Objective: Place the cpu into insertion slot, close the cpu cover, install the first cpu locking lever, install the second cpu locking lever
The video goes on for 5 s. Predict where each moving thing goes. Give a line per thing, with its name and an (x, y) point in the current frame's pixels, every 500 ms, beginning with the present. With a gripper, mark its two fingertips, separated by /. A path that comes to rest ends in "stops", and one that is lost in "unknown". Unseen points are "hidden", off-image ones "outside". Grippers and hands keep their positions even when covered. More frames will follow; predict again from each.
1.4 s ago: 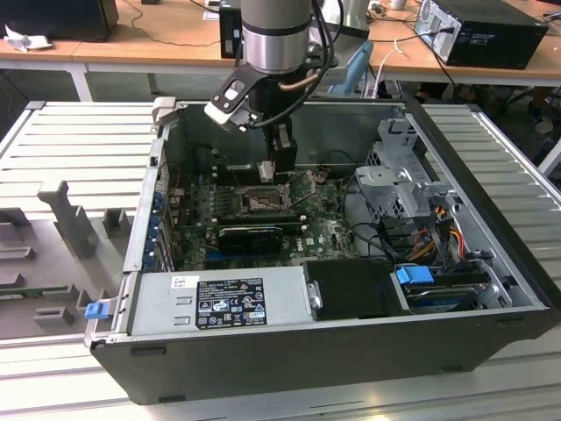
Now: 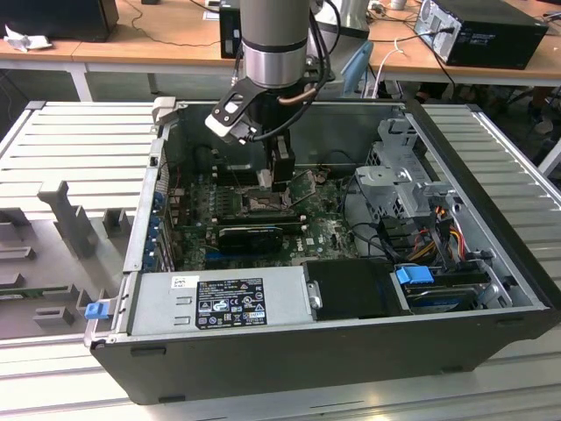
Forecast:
silver CPU chip: (270, 178) (269, 180) (268, 181) (267, 182) (266, 183) (265, 186) (264, 189) (263, 192) (263, 194) stops
gripper: (279, 191)/(273, 172) (278, 193)/(272, 174) (275, 194)/(270, 175) (274, 195)/(270, 177) (273, 197)/(270, 178) (272, 200)/(268, 181) (269, 203)/(267, 185) (267, 206)/(265, 187) (267, 208)/(265, 190) (266, 211)/(264, 193) (267, 212)/(265, 194)

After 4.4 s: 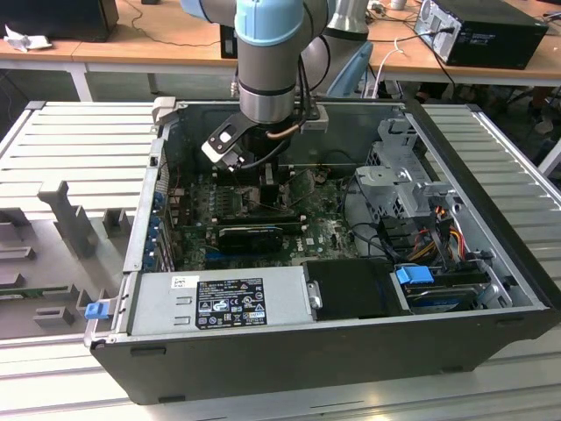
gripper: (266, 210)/(264, 192) (266, 212)/(264, 194) (267, 212)/(265, 194) (267, 212)/(265, 194) (267, 213)/(265, 192) (267, 210)/(265, 189) (267, 206)/(265, 188) (267, 199)/(266, 191) (266, 193)/(266, 192) stops

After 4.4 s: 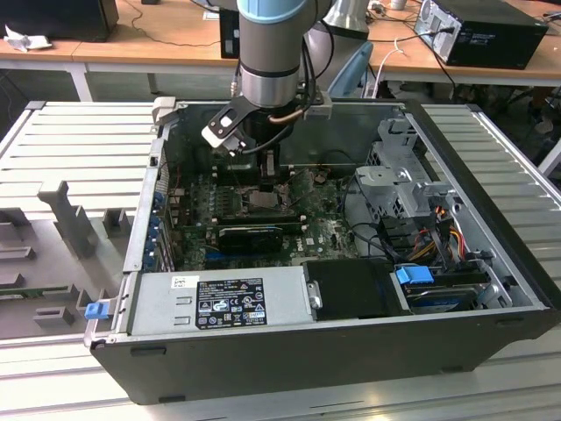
gripper: (266, 192)/(266, 191) (269, 191)/(269, 191) (271, 191)/(271, 191) (271, 190)/(271, 189) (271, 187)/(271, 187) (272, 187)/(272, 187) (272, 184)/(272, 184) (272, 181)/(272, 181) (274, 180)/(274, 179) stops

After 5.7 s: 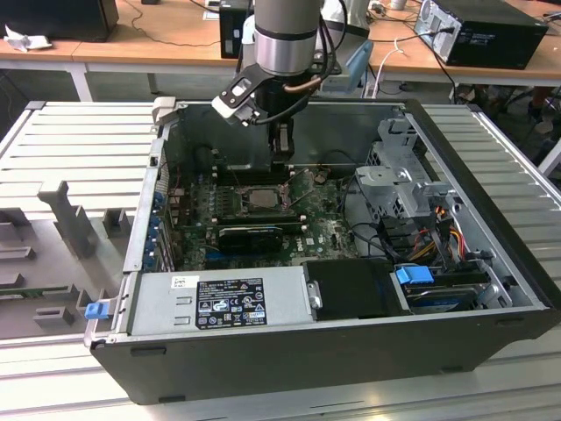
gripper: (277, 172)/(277, 172) (278, 171)/(278, 170) (279, 168)/(279, 168) (283, 167)/(283, 166) (286, 167)/(286, 166) (289, 166)/(289, 166) (296, 166)/(296, 166) (299, 166)/(299, 166) (302, 166)/(302, 166) (305, 166)/(305, 166) (310, 167)/(310, 166)

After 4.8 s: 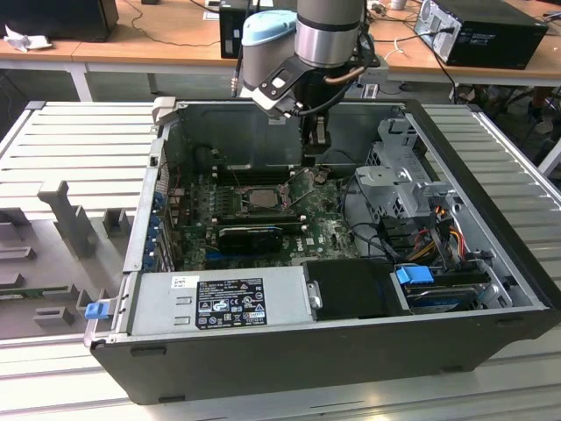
gripper: (307, 166)/(307, 166) (314, 168)/(313, 168) (316, 170)/(316, 169) (317, 170)/(317, 170) (318, 171)/(318, 171) (323, 171)/(323, 171) (324, 176)/(324, 176) (323, 180)/(323, 180) (321, 181)/(321, 180) (318, 181)/(318, 181) (317, 181)/(317, 181)

